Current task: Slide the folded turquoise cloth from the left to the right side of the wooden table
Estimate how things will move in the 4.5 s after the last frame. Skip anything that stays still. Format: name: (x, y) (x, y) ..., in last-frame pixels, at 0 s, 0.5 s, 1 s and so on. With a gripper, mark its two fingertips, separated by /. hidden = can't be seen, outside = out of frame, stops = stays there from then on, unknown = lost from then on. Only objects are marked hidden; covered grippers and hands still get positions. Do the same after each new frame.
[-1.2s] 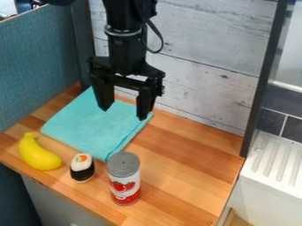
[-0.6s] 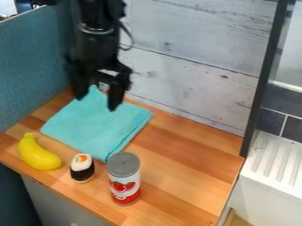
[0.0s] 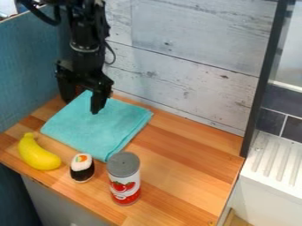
folded turquoise cloth: (97, 124) (98, 124) (102, 126) (152, 142) (177, 151) (185, 153) stops
black robot gripper: (67, 104)/(94, 114) (69, 116)/(95, 127) (79, 127)/(103, 138) (126, 141)/(151, 154) (150, 150)/(176, 163) (154, 138)/(184, 150) (145, 123)/(181, 134) (139, 121)/(177, 134) stops

